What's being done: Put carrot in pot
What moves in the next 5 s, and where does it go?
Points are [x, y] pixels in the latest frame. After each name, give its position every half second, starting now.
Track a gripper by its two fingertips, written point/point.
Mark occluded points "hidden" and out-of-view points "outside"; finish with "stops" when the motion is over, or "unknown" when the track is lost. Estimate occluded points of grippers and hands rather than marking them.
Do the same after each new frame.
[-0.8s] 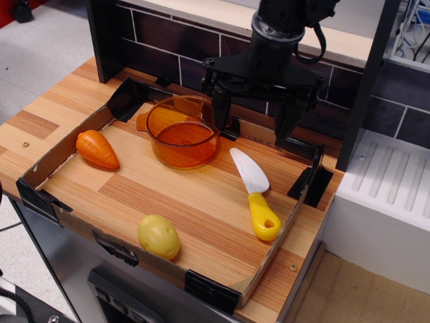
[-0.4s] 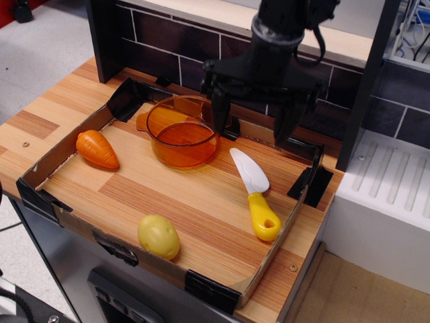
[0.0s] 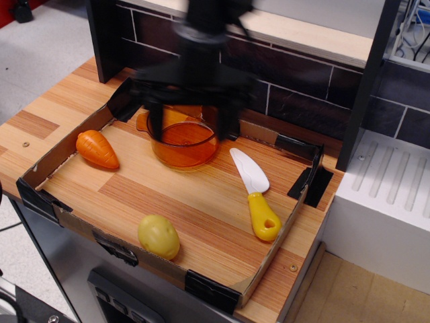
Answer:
orange toy carrot: [97, 149] [97, 149] [97, 149] [97, 149] [97, 149] [97, 149] [98, 144] [98, 131] [151, 107] [180, 105] [181, 113]
black robot gripper: [157, 139]/[222, 140] [90, 140]/[154, 124] [85, 147]/[135, 123] [79, 155]/[117, 122] [80, 166]/[115, 134] [84, 175]/[117, 148] [87, 167]/[115, 145] [87, 156]/[117, 132] [138, 131]/[168, 109] [166, 125]/[195, 105] [167, 131]/[196, 111]

